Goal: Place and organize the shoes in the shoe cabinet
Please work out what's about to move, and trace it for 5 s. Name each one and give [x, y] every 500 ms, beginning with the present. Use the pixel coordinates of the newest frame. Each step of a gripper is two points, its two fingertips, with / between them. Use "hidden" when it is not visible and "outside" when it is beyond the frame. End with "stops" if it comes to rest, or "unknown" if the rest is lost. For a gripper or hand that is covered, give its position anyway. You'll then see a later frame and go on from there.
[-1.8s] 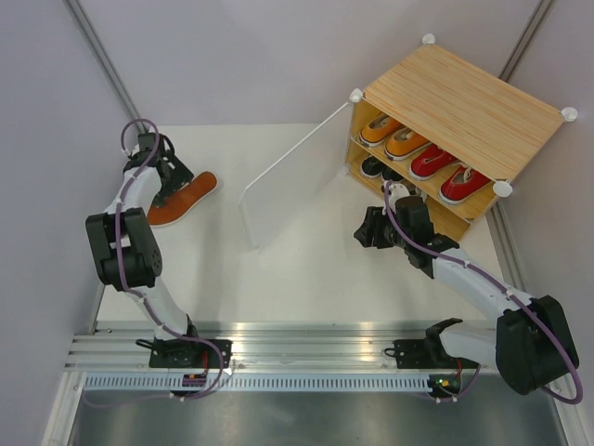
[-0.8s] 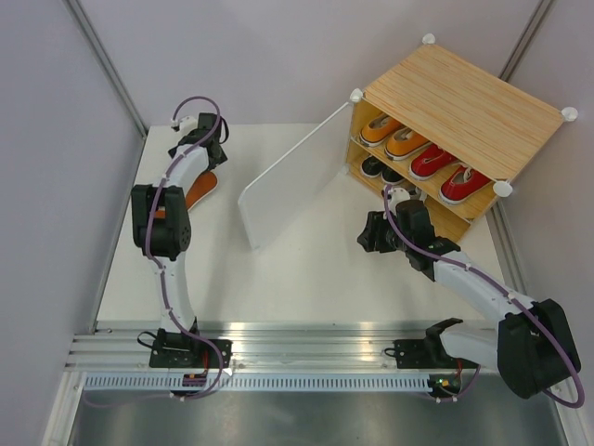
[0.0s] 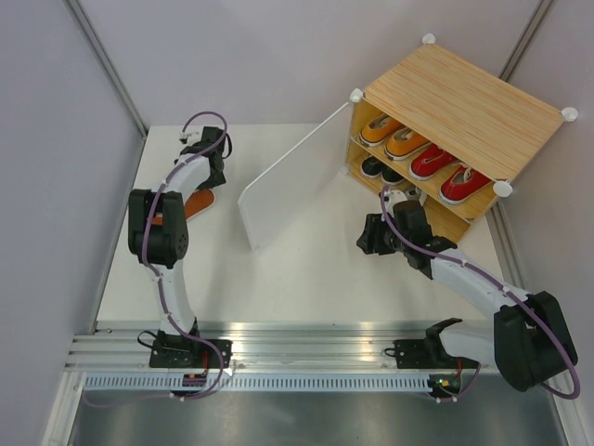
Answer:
gray sneaker with white laces: [178, 207] [168, 211] [170, 215] [169, 214] [171, 219] [172, 234] [171, 250] [173, 252] [180, 227] [191, 193] [202, 159]
robot's left gripper: [188, 194]/[210, 187] [184, 232]/[208, 225] [183, 222]/[208, 210] [161, 196]/[183, 182] [169, 204]/[190, 190] [176, 219]/[195, 201] [171, 239]/[190, 219] [156, 250]/[177, 232] [165, 253]/[171, 249] [185, 224]/[192, 219] [195, 162]/[203, 159]

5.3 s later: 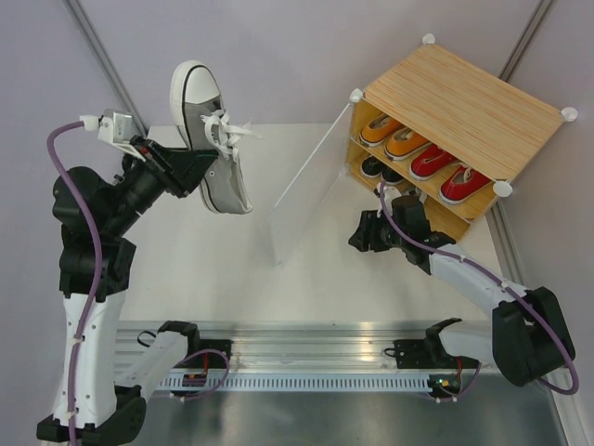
gray sneaker with white laces: [211, 138] [234, 159] [257, 183] [306, 222] [350, 264] [341, 259] [341, 259] [341, 259] [341, 259] [356, 256] [377, 246]
translucent white cabinet door: [310, 186] [310, 186] [282, 159] [279, 149] stops
robot's left gripper: [208, 146]/[215, 148] [233, 165]/[237, 169] [251, 186]/[255, 188] [305, 227]/[309, 227] [347, 267]/[356, 265] [312, 232]/[329, 224] [267, 206]/[293, 202] [233, 201]/[263, 199] [225, 202]/[256, 199] stops
robot's right gripper: [349, 241]/[362, 239] [308, 209]/[320, 207] [292, 187]/[305, 185] [369, 186]/[388, 186] [378, 215]/[397, 213] [354, 244]/[369, 238] [316, 265]/[329, 257] [288, 273]/[302, 266] [298, 279]/[311, 273] [309, 274]/[309, 274] [352, 258]/[352, 258]

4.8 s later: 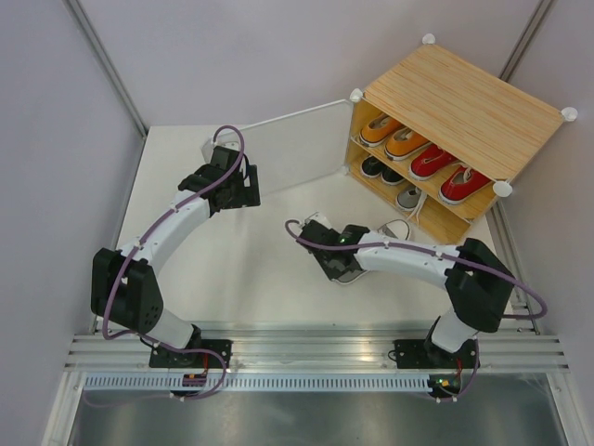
gray sneaker with white laces: [371, 252] [383, 241] [393, 241] [403, 242] [410, 236] [416, 228] [429, 218] [433, 215] [438, 214] stops
robot's right gripper: [337, 269]/[337, 269] [356, 257]/[356, 257] [368, 253]/[368, 253] [375, 253]/[375, 253] [380, 251]/[380, 251] [383, 240]/[383, 240] [403, 225]/[404, 224] [406, 219]/[416, 214] [387, 217]/[402, 216] [394, 230]/[407, 238] [407, 227]/[415, 233]

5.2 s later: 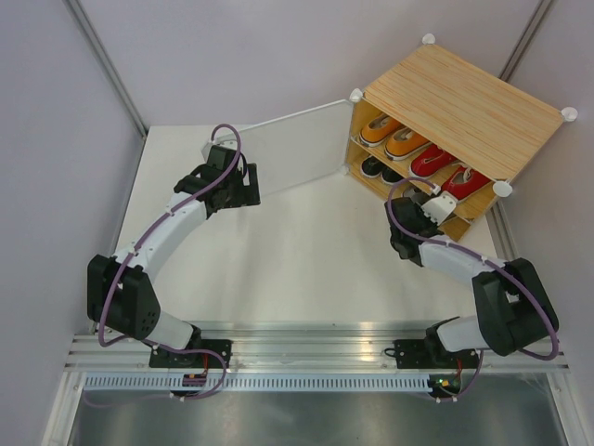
robot's right gripper: [420, 223]/[423, 226] [424, 221]/[427, 223] [428, 224]/[429, 225] [436, 224]/[437, 226] [431, 217]/[433, 219] [427, 212]/[435, 220] [401, 218]/[414, 224] [364, 185]/[379, 184] [342, 147]/[355, 145] [346, 143]/[360, 140] [355, 140]/[369, 139]

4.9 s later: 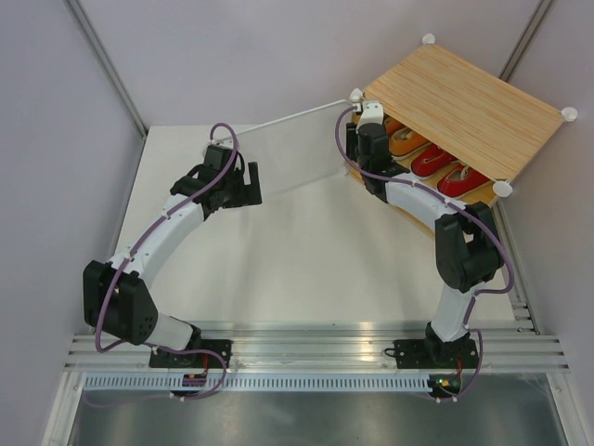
robot's right gripper: [354, 140]/[368, 138] [354, 142]/[369, 140] [345, 146]/[360, 142] [376, 167]/[392, 165] [404, 178]/[420, 178] [405, 176]/[421, 177] [381, 185]/[396, 183] [361, 199]/[375, 195] [371, 182]/[384, 183] [374, 179]/[386, 182] [381, 173]/[392, 177]

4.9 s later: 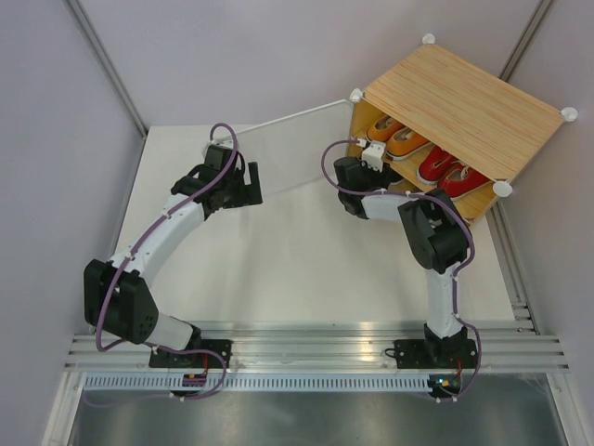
robot's left gripper: [229, 201]/[259, 197] [229, 202]/[260, 198] [229, 202]/[260, 198] [230, 203]/[260, 199] [230, 202]/[260, 199] [229, 202]/[259, 199] [228, 202]/[258, 198] [227, 202]/[258, 198] [227, 201]/[258, 197] [228, 191]/[258, 189] [194, 135]/[231, 133]
robot's right gripper: [381, 174]/[391, 178] [383, 172]/[393, 177] [382, 176]/[392, 180] [357, 173]/[368, 173] [340, 169]/[351, 167] [340, 169]/[351, 167] [354, 178]/[365, 173] [357, 176]/[368, 172] [357, 192]/[368, 186] [341, 182]/[353, 172] [381, 156]/[411, 143]

